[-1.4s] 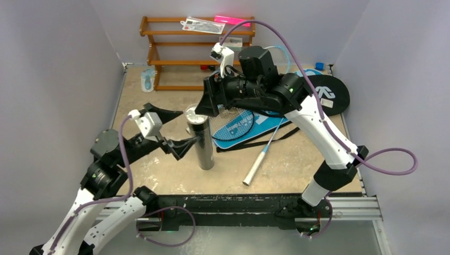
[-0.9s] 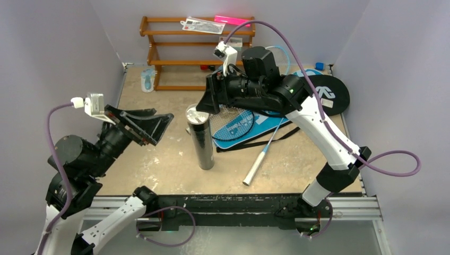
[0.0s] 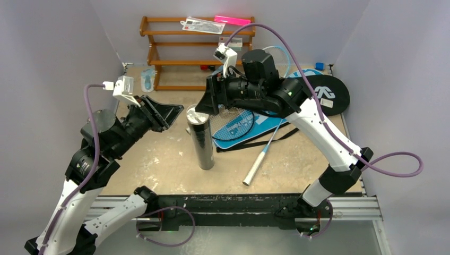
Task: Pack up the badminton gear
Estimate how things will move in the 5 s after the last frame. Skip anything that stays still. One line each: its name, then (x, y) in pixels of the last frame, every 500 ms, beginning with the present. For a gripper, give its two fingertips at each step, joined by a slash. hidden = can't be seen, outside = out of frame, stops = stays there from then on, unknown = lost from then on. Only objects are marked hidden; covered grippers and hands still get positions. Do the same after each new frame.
black shuttlecock tube: (202, 140) (202, 140) (202, 140) (202, 140) (202, 140) (202, 140) (202, 140) (197, 135) (191, 127) (184, 120) (169, 122)
robot's left gripper: (178, 105)/(183, 105) (182, 109)/(188, 109) (182, 111)/(188, 111) (182, 111)/(188, 111) (181, 111)/(189, 111) (167, 115)/(183, 126) (188, 132)/(202, 149) (197, 124)/(211, 141) (205, 125)/(214, 137) (191, 114)/(205, 121) (165, 101)/(181, 104)
robot's right gripper: (196, 108)/(209, 99) (196, 108)/(208, 100) (196, 111)/(206, 105) (196, 111)/(205, 105) (197, 112)/(205, 105) (197, 111)/(206, 104) (197, 111)/(205, 104) (196, 111)/(205, 104) (197, 104)/(208, 97) (232, 92)/(247, 84) (237, 113)/(252, 105)

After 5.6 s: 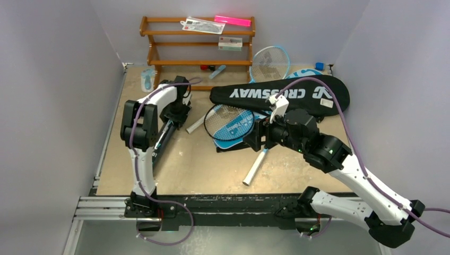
black Crossway racket bag: (287, 95) (287, 95) (287, 95) (287, 95) (287, 95) (287, 95) (287, 95) (289, 94) (282, 104) (272, 112) (271, 116)
robot's left gripper: (167, 124)/(179, 129) (163, 118)/(180, 124) (184, 91)/(205, 96) (192, 91)/(211, 89) (188, 100)/(207, 99) (191, 108)/(208, 107) (191, 109)/(209, 109) (192, 110)/(209, 110) (200, 108)/(217, 116) (237, 123)/(248, 135) (245, 126)/(254, 137)
robot's right gripper: (244, 137)/(257, 130) (245, 140)/(259, 133) (245, 148)/(259, 143) (234, 149)/(247, 147) (256, 113)/(264, 120) (272, 105)/(278, 114) (279, 103)/(281, 108) (287, 92)/(287, 92) (281, 97)/(281, 97) (272, 108)/(272, 108) (271, 112)/(271, 112)

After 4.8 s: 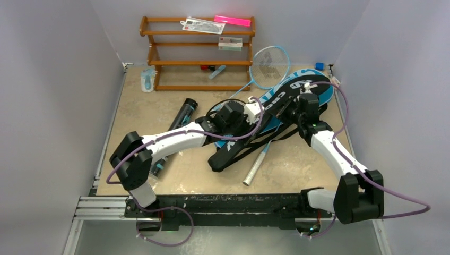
black Crossway racket bag: (270, 116) (272, 117) (273, 117) (273, 118) (273, 119) (271, 121) (267, 125) (265, 128) stops
robot's left gripper: (245, 125)/(254, 136) (250, 135)/(251, 135) (249, 131)/(249, 131) (251, 132)/(252, 133) (252, 132)/(252, 133) (253, 134)/(254, 135) (258, 137)/(259, 137) (256, 141)/(256, 142) (245, 134)/(246, 135) (249, 123)/(260, 134) (259, 125)/(270, 136)
robot's right gripper: (271, 111)/(271, 111) (269, 117)/(272, 119) (273, 128)/(280, 133) (274, 129)/(282, 137) (271, 125)/(278, 133) (269, 122)/(277, 130) (267, 115)/(274, 124) (272, 116)/(278, 124) (277, 123)/(277, 123) (277, 118)/(277, 118) (277, 118)/(277, 118)

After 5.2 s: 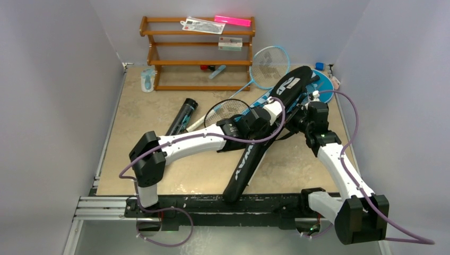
black Crossway racket bag: (267, 129) (234, 127) (201, 125) (178, 119) (170, 118) (162, 121) (168, 122) (177, 126) (196, 135) (215, 129) (222, 127)
black badminton racket: (256, 107) (256, 107) (256, 107) (256, 107) (256, 107) (256, 107) (259, 102) (279, 87) (297, 80) (301, 68) (301, 89)
robot's left gripper: (259, 125)/(269, 134) (250, 126)/(251, 126) (210, 105)/(212, 105) (175, 88)/(176, 89) (164, 87)/(166, 88) (162, 86)/(164, 86) (166, 86)/(168, 86) (180, 90)/(181, 91) (207, 109)/(208, 109) (223, 104)/(224, 104) (229, 104)/(229, 104)
robot's right gripper: (277, 118)/(277, 118) (276, 119)/(279, 121) (269, 107)/(275, 108) (273, 100)/(280, 104) (271, 103)/(278, 112) (272, 95)/(276, 104) (274, 94)/(274, 94) (294, 68)/(294, 68) (308, 56)/(308, 56) (302, 62)/(302, 62) (293, 82)/(293, 82)

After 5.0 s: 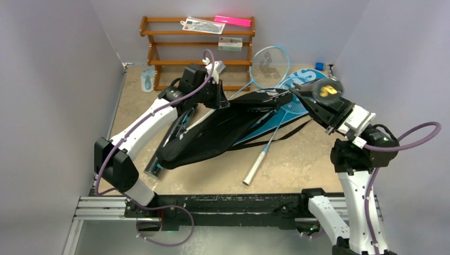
black Crossway racket bag: (222, 127) (227, 128) (231, 128) (236, 124) (238, 126) (239, 128) (235, 131) (229, 134) (225, 131) (224, 135) (229, 133)
black badminton racket: (301, 91) (298, 90) (286, 88) (279, 100) (273, 101) (259, 109) (247, 117) (238, 124) (227, 130) (225, 135) (230, 137)
robot's left gripper: (229, 104)/(229, 104) (234, 103)/(234, 103) (237, 102)/(238, 102) (237, 101)/(237, 100) (240, 98)/(241, 98) (241, 99)/(241, 99) (239, 104)/(239, 104) (236, 104)/(236, 103) (229, 105)/(230, 105) (227, 117)/(227, 117) (233, 122)/(234, 122)
robot's right gripper: (293, 83)/(293, 83) (283, 92)/(283, 92) (268, 91)/(268, 91) (273, 94)/(273, 94) (265, 93)/(265, 93) (251, 106)/(251, 106) (238, 113)/(238, 113) (235, 120)/(235, 115) (236, 136)/(238, 112) (238, 125)/(249, 116) (244, 141)/(247, 146)

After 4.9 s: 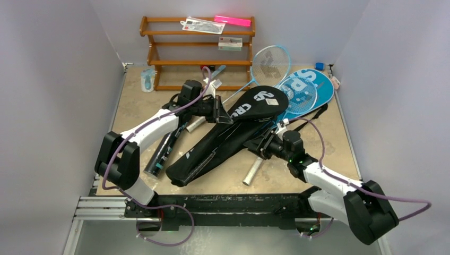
black Crossway racket bag: (229, 132) (231, 133) (231, 134) (235, 128) (240, 123) (244, 119) stops
black badminton racket: (229, 137) (232, 137) (232, 138) (236, 137) (241, 133) (245, 128) (246, 127) (246, 126) (247, 126) stops
robot's left gripper: (232, 121)/(233, 121) (236, 125)/(236, 125) (236, 126)/(237, 126) (235, 128)/(235, 128) (231, 138)/(239, 143) (218, 145)/(230, 154) (209, 144)/(221, 152) (210, 146)/(220, 153) (214, 146)/(215, 147) (225, 152)/(226, 153) (226, 154)/(227, 155)
robot's right gripper: (244, 143)/(248, 148) (235, 137)/(237, 142) (230, 137)/(231, 138) (235, 133)/(235, 133) (240, 128)/(240, 128) (241, 126)/(241, 126) (242, 125)/(242, 125) (242, 125)/(242, 125) (242, 124)/(242, 124) (241, 120)/(241, 120) (243, 121)/(243, 121)

